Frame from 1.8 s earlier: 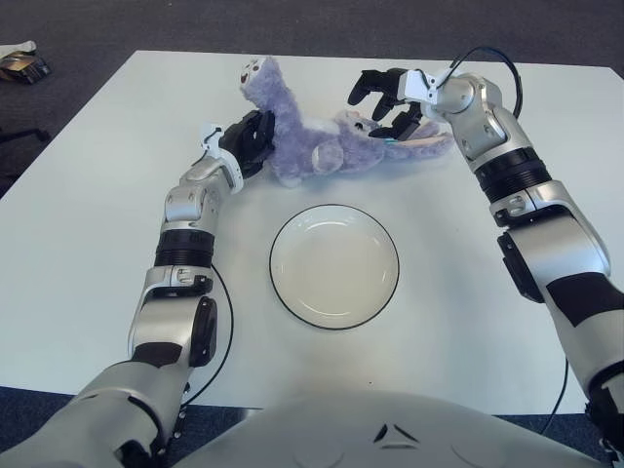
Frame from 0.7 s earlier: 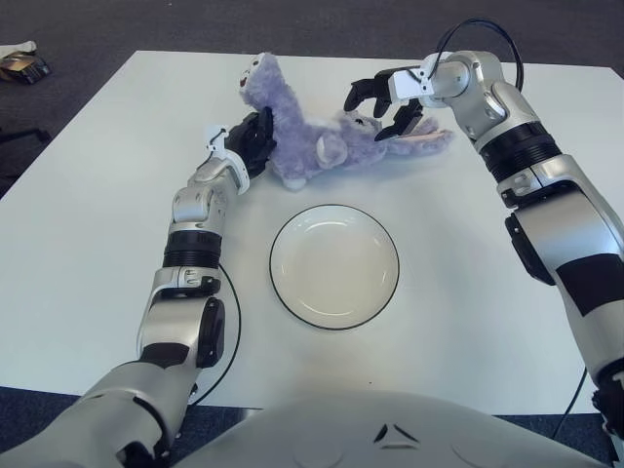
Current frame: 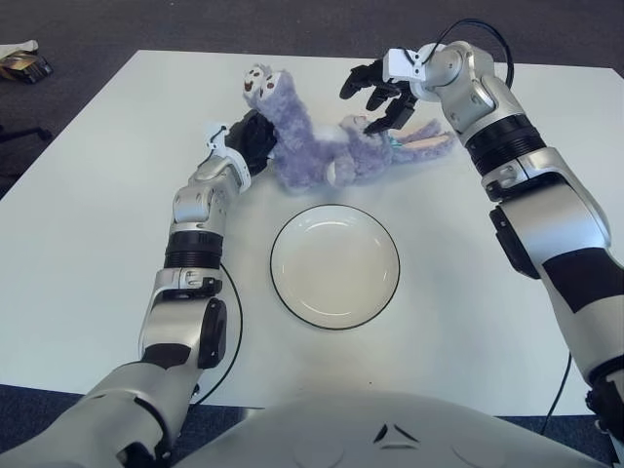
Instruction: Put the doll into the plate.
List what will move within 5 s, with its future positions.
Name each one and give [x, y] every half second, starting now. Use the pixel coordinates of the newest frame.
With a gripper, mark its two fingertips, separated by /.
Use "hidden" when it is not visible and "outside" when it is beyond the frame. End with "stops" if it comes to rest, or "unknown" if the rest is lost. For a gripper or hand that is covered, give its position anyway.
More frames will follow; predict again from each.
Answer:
purple plush bunny doll: [329, 144] [329, 145] [329, 146] [330, 149] [331, 153] [332, 155] [335, 156] [333, 162] [329, 167] stops
white plate with dark rim: [334, 266] [334, 266] [334, 266] [334, 266] [334, 266] [334, 266] [334, 266] [332, 271] [328, 278] stops
left gripper: [278, 117]/[274, 112] [278, 117]/[274, 112] [278, 118]/[274, 111] [278, 116]/[273, 103] [278, 113]/[271, 94] stops
right gripper: [365, 133]/[341, 97] [363, 138]/[339, 106] [362, 143]/[338, 116] [360, 153]/[335, 123] [358, 163]/[332, 129] [360, 169]/[331, 129] [364, 172]/[338, 131] [366, 173]/[345, 143] [365, 165]/[345, 150] [364, 156]/[344, 151] [363, 160]/[344, 151]

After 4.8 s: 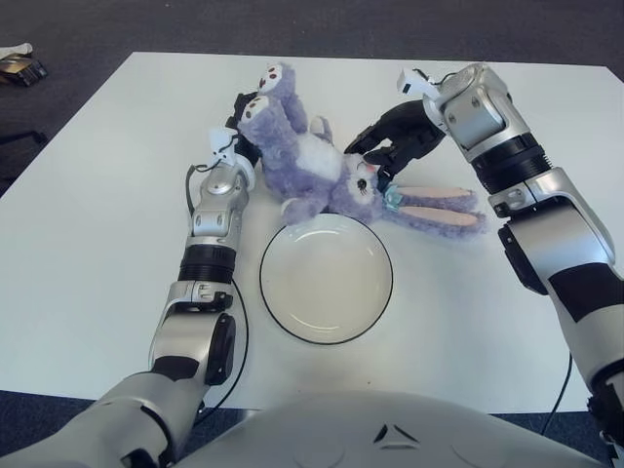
right gripper: [364, 158]/[345, 152] [362, 163]/[343, 150] [363, 165]/[345, 143] [370, 159]/[354, 129] [375, 144]/[365, 113] [378, 145]/[368, 112] [378, 150]/[367, 112] [371, 162]/[362, 118] [371, 182]/[351, 128] [382, 202]/[358, 144] [388, 217]/[364, 155]

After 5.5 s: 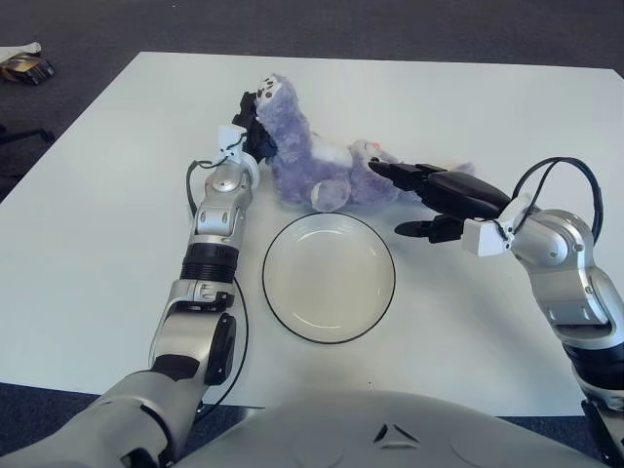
right gripper: [395, 229]/[369, 164] [396, 230]/[371, 161] [395, 225]/[374, 160] [395, 208]/[386, 146] [395, 205]/[385, 142] [390, 206]/[381, 140] [382, 209]/[374, 140] [371, 211]/[364, 143] [367, 208]/[356, 144] [363, 204]/[349, 145] [363, 201]/[350, 145]

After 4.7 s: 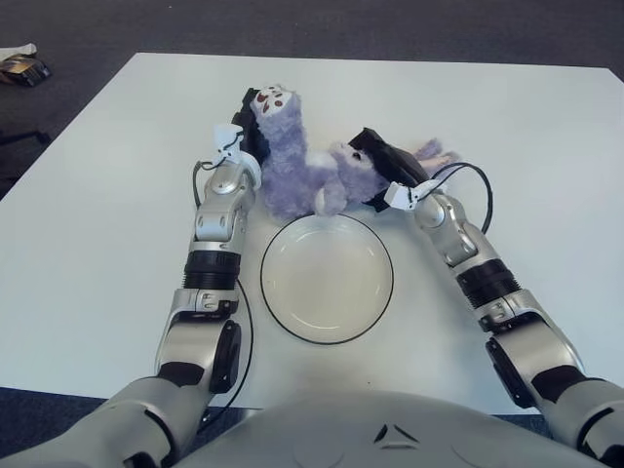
purple plush bunny doll: [321, 169] [321, 168] [321, 166] [319, 165] [315, 157] [309, 149] [305, 146] [309, 168] [314, 194] [318, 207] [322, 220]
left gripper: [284, 116]/[274, 87] [283, 116]/[275, 89] [282, 115]/[277, 92] [277, 114]/[279, 97] [266, 105]/[270, 89] [262, 101]/[260, 80] [267, 105]/[254, 76] [270, 122]/[253, 90] [271, 141]/[254, 109] [263, 153]/[259, 130] [256, 165]/[265, 150]
right gripper: [363, 202]/[348, 145] [363, 200]/[352, 145] [363, 198]/[355, 143] [363, 196]/[355, 141] [364, 189]/[355, 131] [367, 183]/[357, 121] [371, 182]/[359, 115] [379, 200]/[363, 132] [387, 221]/[367, 152] [392, 232]/[369, 165] [397, 243]/[371, 177]

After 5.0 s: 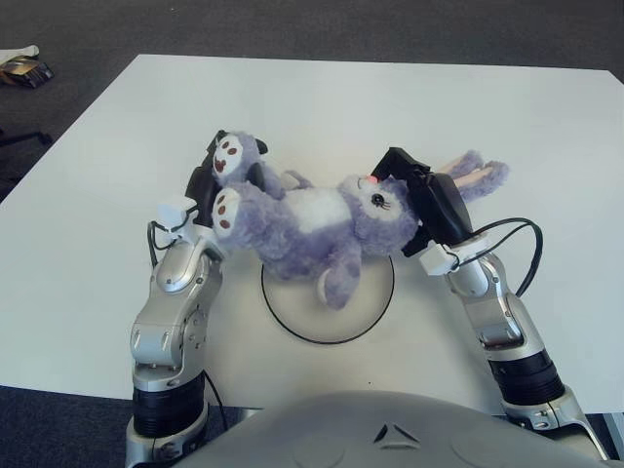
purple plush bunny doll: [322, 220] [322, 228] [324, 230] [327, 230] [329, 233] [334, 239] stops
left gripper: [256, 165]/[265, 150] [259, 173]/[266, 156] [259, 175]/[267, 159] [251, 174]/[263, 158] [229, 162]/[238, 140] [216, 139]/[175, 101] [202, 118]/[164, 85] [206, 122]/[178, 93] [215, 132]/[196, 105] [228, 144]/[214, 119] [232, 146]/[228, 130]
right gripper: [397, 243]/[371, 177] [403, 250]/[372, 182] [407, 258]/[372, 183] [411, 257]/[372, 183] [422, 238]/[383, 167] [448, 203]/[417, 131] [454, 172]/[433, 106] [455, 152]/[445, 100] [461, 133]/[463, 98] [473, 118]/[480, 100] [484, 118]/[490, 108]

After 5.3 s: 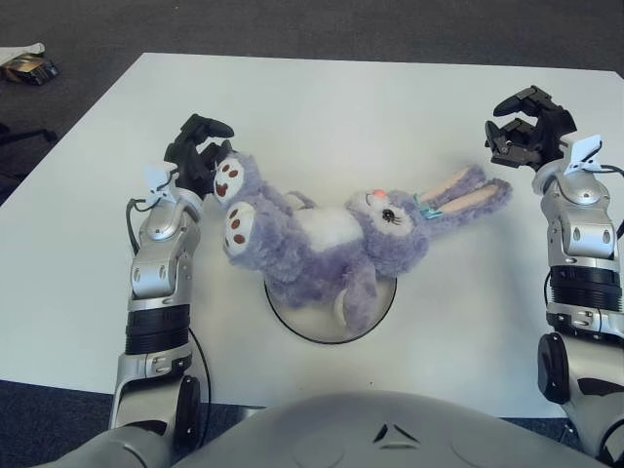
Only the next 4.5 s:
purple plush bunny doll: [335, 239] [335, 239] [335, 239] [335, 239] [332, 238] [325, 240] [313, 246] [307, 249] stops
left gripper: [229, 142]/[234, 135] [234, 148]/[241, 140] [240, 153]/[247, 144] [242, 159]/[249, 150] [247, 162]/[253, 153] [250, 165]/[255, 156] [251, 168]/[255, 159] [256, 171]/[259, 160] stops
right gripper: [487, 122]/[493, 113] [489, 134]/[495, 125] [475, 159]/[480, 152] [473, 156]/[478, 150] [457, 158]/[461, 152] [439, 163]/[443, 157] [419, 170]/[423, 164] [409, 168]/[414, 163] stops

